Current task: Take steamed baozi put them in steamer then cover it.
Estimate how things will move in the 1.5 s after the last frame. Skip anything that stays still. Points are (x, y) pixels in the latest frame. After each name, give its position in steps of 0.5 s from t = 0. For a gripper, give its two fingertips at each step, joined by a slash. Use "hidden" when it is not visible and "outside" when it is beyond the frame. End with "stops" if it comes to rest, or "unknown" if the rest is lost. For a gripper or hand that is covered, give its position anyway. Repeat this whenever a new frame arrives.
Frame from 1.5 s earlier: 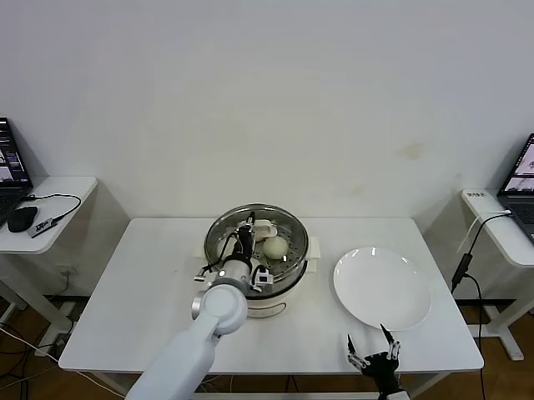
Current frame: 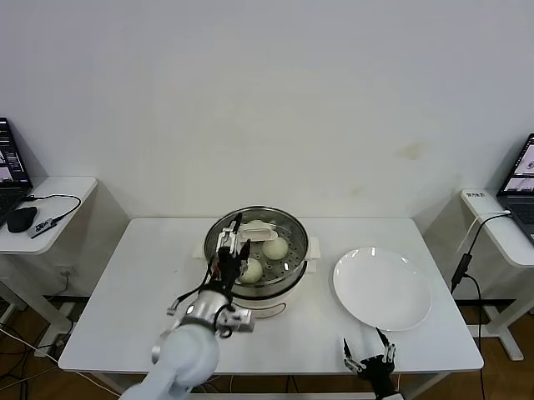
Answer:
robot's left gripper: (241, 212)/(251, 237) (198, 246)/(233, 267) (145, 297)/(185, 300) (140, 330)/(179, 330)

